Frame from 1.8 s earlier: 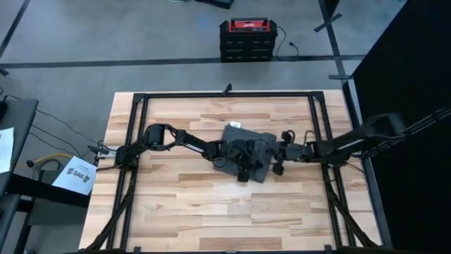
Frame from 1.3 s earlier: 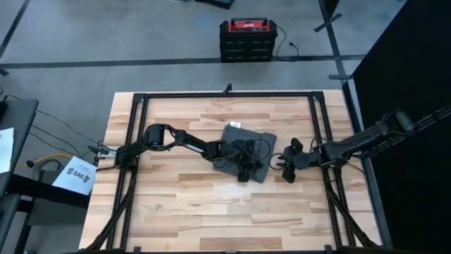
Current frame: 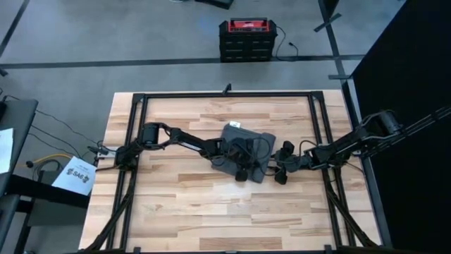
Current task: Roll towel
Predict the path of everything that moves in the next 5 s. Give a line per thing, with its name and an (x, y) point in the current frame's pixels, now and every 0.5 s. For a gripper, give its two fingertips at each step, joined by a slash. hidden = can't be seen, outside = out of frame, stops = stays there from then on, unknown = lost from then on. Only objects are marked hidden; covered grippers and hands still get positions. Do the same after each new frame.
dark gray towel: (244, 154) (244, 154) (242, 153) (245, 154) (242, 153) (239, 152) (238, 149) (236, 146) (236, 144) stops
left gripper: (249, 161)/(252, 150) (248, 157)/(252, 146) (247, 157)/(250, 146) (249, 158)/(252, 147) (249, 158)/(252, 147) (246, 157)/(250, 146) (245, 155)/(248, 145) (242, 154)/(245, 143) (241, 157)/(243, 147) (243, 165)/(245, 155) (241, 162)/(241, 155)
right gripper: (267, 169)/(268, 158) (267, 169)/(268, 158) (267, 169)/(268, 158) (265, 167)/(266, 156) (259, 163)/(261, 153) (254, 161)/(256, 154) (251, 159)/(252, 153) (248, 157)/(250, 151) (247, 157)/(249, 151) (248, 156)/(250, 151) (252, 154)/(255, 146)

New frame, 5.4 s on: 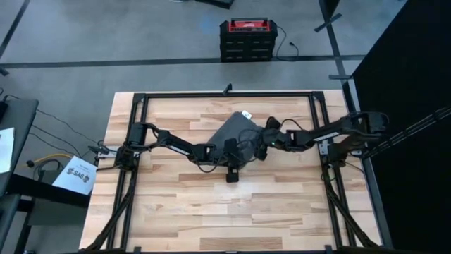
dark gray towel: (235, 140) (235, 138) (238, 135) (241, 136) (243, 135) (246, 140) (247, 148) (247, 148) (246, 148) (243, 149) (241, 149)
left gripper: (239, 161)/(240, 154) (239, 159)/(240, 152) (237, 154)/(237, 145) (240, 145)/(242, 136) (242, 144)/(244, 135) (245, 148)/(248, 141) (246, 157)/(249, 150) (246, 157)/(249, 150) (245, 157)/(248, 148) (242, 156)/(246, 145) (243, 155)/(247, 145)
right gripper: (250, 146)/(253, 137) (248, 141)/(252, 133) (249, 141)/(253, 132) (250, 143)/(254, 135) (257, 149)/(260, 141) (261, 162)/(263, 154) (261, 161)/(264, 152) (261, 165)/(264, 156) (257, 163)/(260, 155) stops

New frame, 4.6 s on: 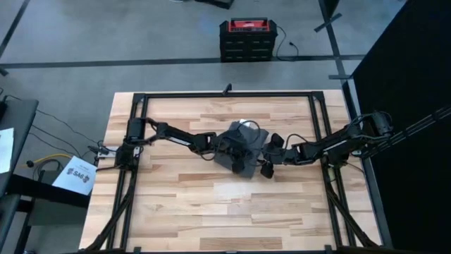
dark gray towel: (242, 150) (241, 149) (241, 148) (243, 149) (246, 151) (245, 153) (243, 151) (242, 149) (240, 147) (228, 144) (222, 139)
left gripper: (242, 155)/(246, 145) (243, 155)/(247, 145) (243, 155)/(247, 145) (245, 155)/(249, 145) (249, 156)/(253, 147) (247, 156)/(250, 146) (244, 154)/(247, 144) (244, 153)/(247, 144) (240, 152)/(243, 142) (228, 152)/(230, 141) (220, 151)/(222, 141)
right gripper: (256, 162)/(259, 155) (255, 161)/(257, 154) (255, 159)/(257, 151) (262, 162)/(264, 153) (258, 161)/(258, 152) (257, 161)/(258, 153) (255, 159)/(256, 152) (252, 156)/(253, 149) (251, 155)/(252, 147) (237, 151)/(239, 144) (230, 146)/(232, 139)

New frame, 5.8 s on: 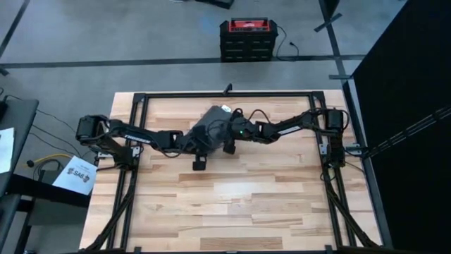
dark gray towel: (211, 131) (213, 125) (216, 124) (220, 129) (227, 141) (230, 144) (232, 145) (232, 148) stops
left gripper: (208, 149)/(208, 140) (205, 137)/(204, 128) (205, 127)/(204, 120) (209, 132)/(209, 126) (218, 146)/(220, 140) (221, 148)/(224, 142) (223, 147)/(225, 141) (224, 151)/(226, 145) stops
right gripper: (218, 137)/(221, 130) (219, 137)/(221, 130) (224, 146)/(227, 138) (235, 151)/(239, 142) (240, 152)/(243, 142) (243, 155)/(245, 145) (244, 158)/(247, 149) (243, 159)/(245, 149) (239, 157)/(240, 148) (235, 154)/(236, 146) (230, 151)/(230, 144)

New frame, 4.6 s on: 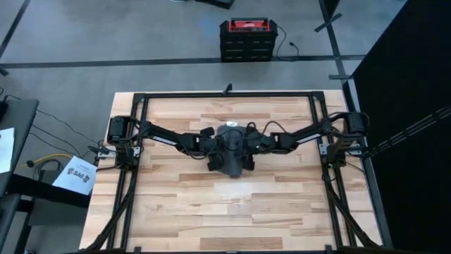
left gripper: (225, 155)/(227, 148) (225, 155)/(226, 147) (226, 160)/(226, 150) (230, 162)/(228, 153) (228, 165)/(228, 157) (228, 165)/(228, 159) (228, 167)/(228, 160) (228, 167)/(228, 160) (228, 167)/(228, 160) (226, 161)/(226, 154) (222, 153)/(223, 146)
right gripper: (235, 153)/(235, 145) (228, 150)/(229, 143) (228, 150)/(229, 143) (228, 150)/(229, 143) (228, 150)/(229, 143) (230, 146)/(230, 138) (230, 136)/(231, 128) (235, 133)/(236, 124) (233, 140)/(234, 132) (244, 151)/(245, 143) (248, 160)/(249, 149)

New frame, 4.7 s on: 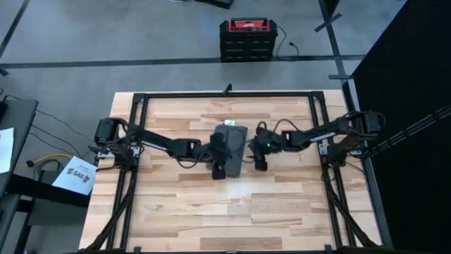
dark gray towel: (227, 150) (227, 150) (232, 153) (236, 154) (238, 153) stops
left gripper: (225, 159)/(225, 152) (219, 149)/(221, 143) (224, 151)/(225, 144) (227, 151)/(228, 145) stops
right gripper: (248, 156)/(249, 147) (247, 162)/(249, 150) (239, 149)/(238, 139) (233, 141)/(231, 132) (233, 140)/(231, 131) (235, 139)/(233, 130) (235, 139)/(233, 131) (236, 140)/(233, 132) (237, 139)/(235, 130) (238, 141)/(236, 133) (241, 154)/(240, 145)

